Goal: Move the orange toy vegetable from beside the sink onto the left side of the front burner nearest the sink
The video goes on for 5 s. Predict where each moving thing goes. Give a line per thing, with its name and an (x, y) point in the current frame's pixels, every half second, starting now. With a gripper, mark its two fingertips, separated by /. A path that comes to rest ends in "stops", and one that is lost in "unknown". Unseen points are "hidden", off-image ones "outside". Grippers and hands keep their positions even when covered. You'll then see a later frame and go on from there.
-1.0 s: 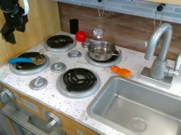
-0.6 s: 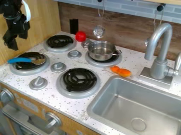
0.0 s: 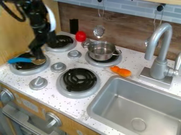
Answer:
orange toy vegetable: (121, 72) (121, 72) (121, 72) (121, 72) (122, 71) (123, 71) (122, 72) (120, 72) (114, 60) (84, 64) (61, 66)
black robot gripper: (43, 59)/(54, 46) (74, 62)/(87, 51) (91, 70)/(104, 60) (103, 76)/(116, 66) (110, 74)/(122, 64) (115, 71)/(125, 62) (116, 72)/(122, 67) (114, 71)/(119, 67) (107, 58)/(115, 54) (75, 62)/(82, 57) (55, 64)/(61, 59)

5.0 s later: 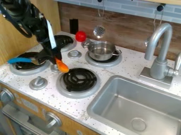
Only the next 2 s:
orange toy vegetable: (61, 66) (65, 71) (68, 75) stops
black robot gripper: (55, 64)/(61, 59) (59, 70)/(65, 65) (59, 73)/(68, 67) (55, 73)/(68, 65) (53, 73)/(68, 63)

